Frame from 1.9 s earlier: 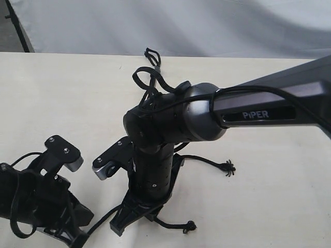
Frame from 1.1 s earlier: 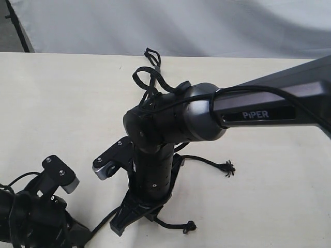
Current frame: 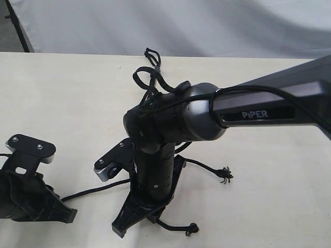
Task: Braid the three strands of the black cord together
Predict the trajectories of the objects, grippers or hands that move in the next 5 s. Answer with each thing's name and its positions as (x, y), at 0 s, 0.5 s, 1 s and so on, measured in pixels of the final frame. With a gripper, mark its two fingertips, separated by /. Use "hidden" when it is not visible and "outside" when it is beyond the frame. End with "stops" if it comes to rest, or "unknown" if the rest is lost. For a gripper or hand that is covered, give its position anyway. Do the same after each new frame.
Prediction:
robot's left gripper: (54, 204)/(55, 205) (46, 201)/(47, 201) stops
robot's right gripper: (154, 219)/(154, 218) (154, 219)/(154, 218) (151, 231)/(167, 208) (158, 153)/(179, 133) (181, 162)/(197, 145) (183, 156)/(189, 149) (170, 167)/(187, 150) (185, 172)/(186, 171) (195, 185)/(196, 184) (133, 181)/(159, 157) (102, 245)/(126, 211)

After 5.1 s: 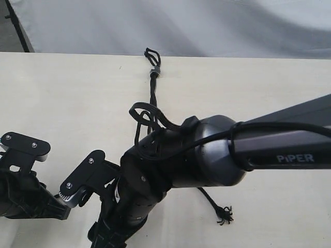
black three-strand cord: (148, 154) (149, 152) (150, 150) (151, 149) (151, 148) (151, 148) (151, 148) stops
robot's left gripper: (47, 201)/(48, 202) (47, 201)/(48, 202) (47, 201)/(48, 202) (47, 201)/(48, 202) (47, 202)/(48, 202) (47, 202)/(48, 202) (43, 200)/(50, 202) (43, 192)/(71, 202) (79, 152)/(105, 164) (175, 169)/(198, 191) (230, 185)/(241, 219)
robot's right gripper: (103, 244)/(125, 211) (134, 189)/(135, 188) (210, 151)/(210, 150) (216, 159)/(217, 159) (158, 220)/(158, 220) (213, 139)/(214, 139) (216, 149)/(216, 149) (211, 149)/(218, 144) (208, 127)/(226, 113) (250, 98)/(271, 89) (248, 98)/(269, 89)

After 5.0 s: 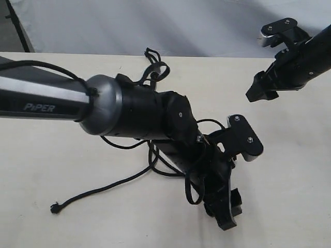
black three-strand cord: (152, 150) (152, 151) (151, 152) (148, 153) (146, 154) (145, 153) (145, 151) (144, 151) (142, 151) (139, 150) (136, 149)
robot's left gripper: (230, 185)/(241, 219) (225, 203)/(230, 235) outside outside outside outside (151, 246)/(150, 247) (152, 243)/(152, 244) (150, 242)/(150, 243) (112, 162)/(113, 163) (86, 170)/(86, 170)
robot's right gripper: (248, 98)/(269, 89) (247, 98)/(268, 88) (244, 100)/(264, 91) (204, 144)/(214, 135) (188, 198)/(199, 180) (199, 196)/(200, 194) (208, 185)/(209, 184) (213, 174)/(214, 172) (199, 138)/(221, 98) (196, 116)/(225, 79) (196, 116)/(225, 79)

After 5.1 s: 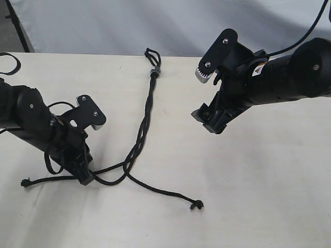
black three-strand cord: (136, 149) (135, 148) (134, 150) (135, 153) (136, 156) (136, 156) (136, 156) (132, 156) (124, 154) (135, 155) (138, 157)
robot's left gripper: (87, 169)/(88, 170) (83, 158)/(84, 159) (83, 158)/(87, 161) (87, 175)/(104, 184) (40, 117)/(62, 122) outside/(7, 113) outside outside outside outside outside
robot's right gripper: (196, 116)/(225, 79) (196, 116)/(225, 79) (196, 116)/(225, 79) (196, 116)/(225, 79) (168, 135)/(196, 98) (70, 195)/(90, 145) (49, 222)/(58, 179) (59, 206)/(59, 205) (73, 217)/(74, 215) (70, 204)/(71, 202) (66, 214)/(73, 192)

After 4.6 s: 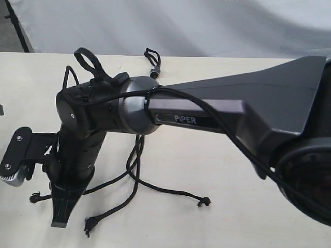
robot's left gripper: outside outside (28, 114)/(28, 114) (57, 90)/(57, 90) (13, 92)/(13, 92) outside outside outside outside outside outside
robot's right gripper: (64, 196)/(65, 195) (64, 221)/(75, 184) (144, 85)/(145, 84) (234, 82)/(235, 81) (246, 94)/(246, 94) stops

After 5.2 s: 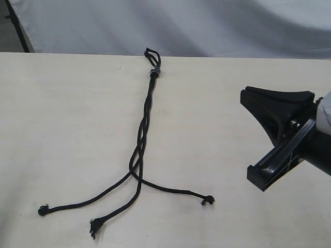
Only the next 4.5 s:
robot's right gripper: (246, 94)/(246, 94) (249, 93)/(249, 93) (311, 127)/(312, 127) outside outside outside stops

